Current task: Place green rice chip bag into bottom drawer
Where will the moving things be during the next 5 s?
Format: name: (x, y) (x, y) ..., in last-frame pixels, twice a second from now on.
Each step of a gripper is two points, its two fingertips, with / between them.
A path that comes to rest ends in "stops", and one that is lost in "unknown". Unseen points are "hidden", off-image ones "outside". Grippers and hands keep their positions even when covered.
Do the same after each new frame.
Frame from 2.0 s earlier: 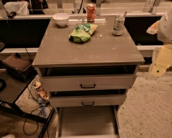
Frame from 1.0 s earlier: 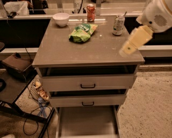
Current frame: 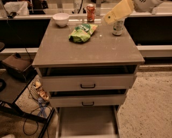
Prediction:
robot gripper with yellow fingers: (103, 23)/(125, 11) (98, 20)/(124, 11) (88, 16)/(121, 12) (85, 20)/(115, 21) (81, 20)/(111, 22) (77, 17)/(107, 19) (73, 14)/(102, 16) (69, 17)/(98, 18) (67, 20)/(98, 19) (66, 28)/(97, 25) (65, 41)/(94, 37)

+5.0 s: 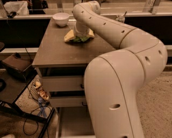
green rice chip bag: (82, 33) (82, 33) (82, 32) (81, 32) (81, 30) (83, 26) (87, 17) (98, 10) (113, 3) (136, 11) (159, 20)
robot gripper with yellow fingers: (65, 41)/(94, 37) (66, 41)/(92, 37) (67, 40)/(91, 37) (69, 39)/(89, 36) (70, 38)/(88, 34) (72, 33)/(89, 30) (77, 23)/(93, 20) (87, 15)/(104, 12) (101, 8)/(119, 3) (124, 15)/(139, 10) (148, 22)/(159, 17)

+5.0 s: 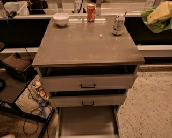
green rice chip bag: (159, 20) (160, 26) (165, 45) (169, 67) (169, 80) (160, 88) (143, 103) (129, 119) (124, 124) (117, 123) (112, 121)
robot gripper with yellow fingers: (148, 22)/(159, 17) (151, 28)/(162, 23) (164, 45)/(171, 41) outside outside (154, 93)/(159, 90) (138, 105)/(144, 104) (126, 121)/(130, 120) (121, 126)/(125, 126) (114, 123)/(119, 124) (110, 120)/(114, 122)

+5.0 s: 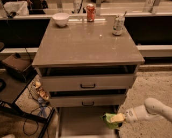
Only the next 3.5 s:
green rice chip bag: (112, 121) (106, 125) (99, 129) (92, 128) (90, 127) (89, 128) (90, 129) (85, 134)
robot gripper with yellow fingers: (110, 120)/(114, 122) (106, 124)/(109, 127) (99, 127)/(102, 130) (92, 126)/(95, 130) (90, 126)/(93, 129) (90, 126)/(92, 130) (88, 126)/(93, 132) (91, 122)/(95, 133)

